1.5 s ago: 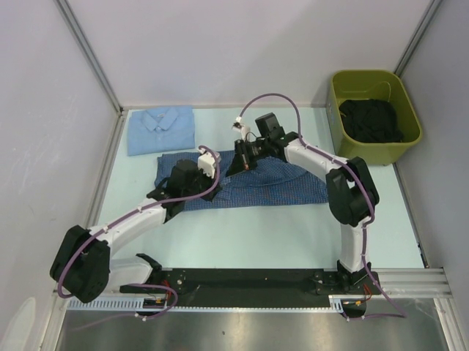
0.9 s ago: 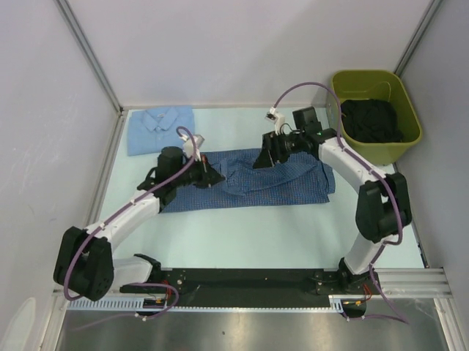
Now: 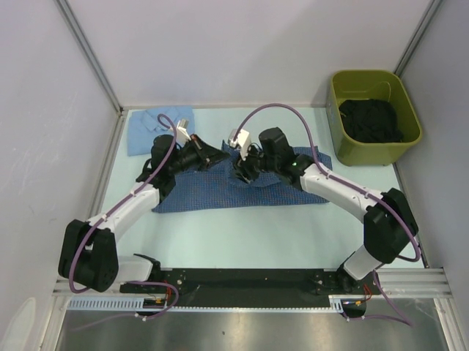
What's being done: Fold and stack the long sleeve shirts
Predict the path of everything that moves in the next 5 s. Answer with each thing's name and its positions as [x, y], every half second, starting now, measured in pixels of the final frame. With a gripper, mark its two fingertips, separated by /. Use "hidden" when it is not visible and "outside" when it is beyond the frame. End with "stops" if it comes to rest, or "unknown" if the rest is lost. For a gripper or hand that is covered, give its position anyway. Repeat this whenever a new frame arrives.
robot's left gripper: [229, 154]/[229, 154] [218, 159]/[225, 155] [191, 150]/[209, 154] [165, 160]/[185, 163] [188, 132]/[201, 155] [237, 142]/[235, 170] [257, 167]/[246, 190] [253, 178]/[253, 178] [252, 83]/[252, 83] [256, 120]/[256, 120] [223, 152]/[223, 152]
robot's right gripper: [231, 175]/[235, 167] [239, 162]/[239, 162] [280, 94]/[280, 94] [271, 115]/[271, 115] [247, 135]/[247, 135] [255, 175]/[255, 175] [256, 187]/[256, 187] [266, 190]/[254, 176] [309, 153]/[311, 126] [309, 166]/[315, 146] [305, 172]/[313, 162]

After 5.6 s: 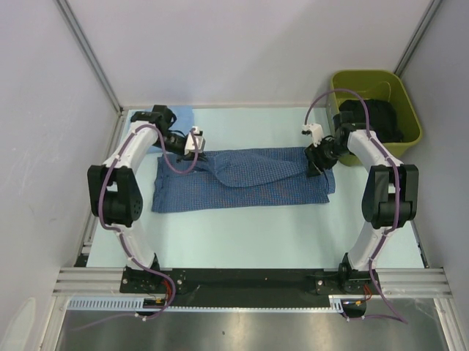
dark blue checked shirt: [245, 179] [245, 179] [245, 179] [245, 179] [245, 176] [245, 176] [244, 175] [241, 173] [246, 182] [251, 189] [256, 192]
robot's left gripper: [208, 161]/[208, 161] [201, 168]/[201, 169] [181, 171]/[180, 180] [193, 167]/[197, 182] [181, 168]/[190, 183] [177, 190]/[182, 207] [177, 208]/[177, 211] [195, 226]/[195, 226] [244, 242]/[244, 242] [284, 253]/[284, 253] [284, 251]/[284, 264]
robot's right gripper: [308, 176]/[315, 169] [315, 179]/[317, 178] [317, 181]/[318, 180] [307, 173]/[309, 172] [309, 169]/[311, 168] [306, 176]/[308, 175] [304, 182]/[305, 181] [289, 149]/[290, 148] [275, 134]/[276, 132] [268, 135]/[269, 133] [264, 142]/[270, 131]

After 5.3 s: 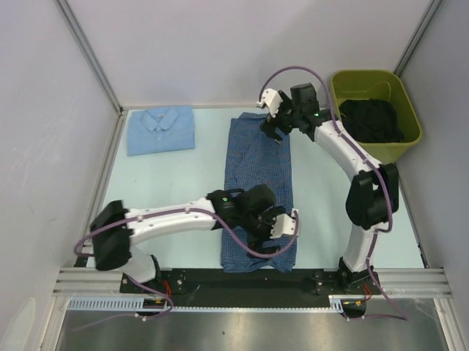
dark blue checked shirt: [259, 195] [259, 195] [259, 195] [259, 195] [259, 195] [259, 195] [259, 195] [259, 195] [259, 192] [257, 187] [259, 170]
robot's left gripper: [274, 233]/[270, 259] [236, 228]/[229, 255] [226, 253]/[212, 271] [228, 266]/[221, 273] [228, 261]/[217, 273] [224, 270]/[221, 272] [230, 257]/[223, 267] [230, 254]/[221, 264] [224, 262]/[224, 262] [227, 242]/[227, 242] [240, 177]/[240, 177]
robot's right gripper: [267, 136]/[278, 115] [278, 210]/[280, 182] [295, 262]/[288, 244] [292, 265]/[289, 259] [291, 259]/[291, 259] [289, 257]/[289, 257] [287, 254]/[287, 254] [287, 255]/[287, 255] [288, 257]/[288, 257] [288, 232]/[288, 232] [286, 177]/[286, 177]

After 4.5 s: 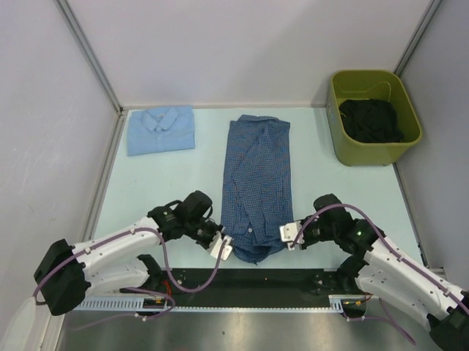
dark blue checked shirt: [257, 187] [259, 169] [259, 164] stops
robot's left gripper: [227, 242]/[227, 242] [240, 177]/[240, 177] [236, 164]/[236, 164] [220, 142]/[226, 157] [237, 177]/[245, 183] [237, 187]/[245, 182] [251, 198]/[258, 199] [236, 203]/[244, 201] [229, 174]/[240, 175] [226, 168]/[238, 169] [228, 164]/[239, 164]
robot's right gripper: [288, 232]/[288, 232] [286, 177]/[286, 177] [281, 161]/[281, 161] [288, 154]/[294, 136] [266, 169]/[273, 165] [267, 184]/[274, 189] [257, 198]/[266, 202] [270, 193]/[275, 199] [262, 177]/[263, 177] [258, 173]/[259, 173] [258, 168]/[259, 169]

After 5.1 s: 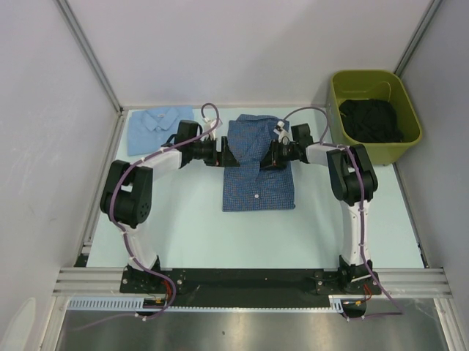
dark blue checked shirt: [259, 165] [259, 165] [259, 165] [259, 165] [259, 165] [259, 165] [259, 165] [259, 165] [258, 170] [257, 182] [256, 195]
robot's left gripper: [228, 164]/[239, 164] [246, 162]/[251, 163] [241, 161]/[251, 162] [247, 206]/[255, 205] [247, 213]/[255, 213] [252, 208]/[260, 206] [241, 185]/[251, 206] [250, 194]/[251, 217] [249, 204]/[249, 204] [247, 221]/[247, 221] [249, 225]/[249, 225]
robot's right gripper: [258, 167]/[259, 168] [269, 152]/[271, 153] [279, 166]/[284, 167] [258, 203]/[267, 207] [270, 194]/[277, 203] [269, 190]/[275, 202] [263, 175]/[267, 175] [253, 179]/[256, 180] [253, 177]/[256, 178] [251, 178]/[254, 178] [247, 210]/[250, 209]

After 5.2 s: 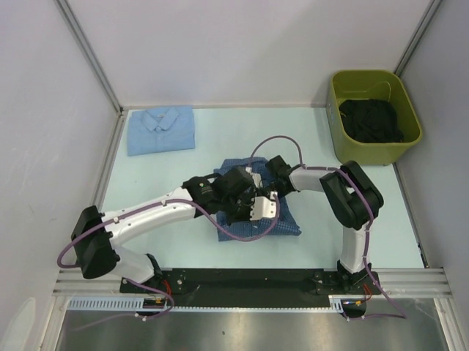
dark blue checked shirt: [255, 202] [254, 205] [252, 198] [251, 197] [250, 197] [250, 197] [250, 197] [250, 197] [249, 190] [248, 183] [250, 180]
robot's left gripper: [249, 220]/[249, 220] [245, 208]/[245, 208] [246, 193]/[246, 193] [243, 189]/[243, 189] [241, 191]/[241, 192] [227, 165]/[232, 177] [219, 182]/[224, 190] [220, 185]/[220, 185] [219, 168]/[219, 168] [221, 156]/[221, 156] [221, 157]/[221, 157]
robot's right gripper: [248, 224]/[251, 223] [249, 195]/[251, 193] [252, 180]/[255, 179] [252, 179]/[255, 178] [251, 182]/[256, 180] [276, 165]/[285, 161] [274, 183]/[281, 180] [278, 180]/[278, 180] [279, 168]/[279, 168] [279, 158]/[279, 158] [277, 154]/[277, 154]

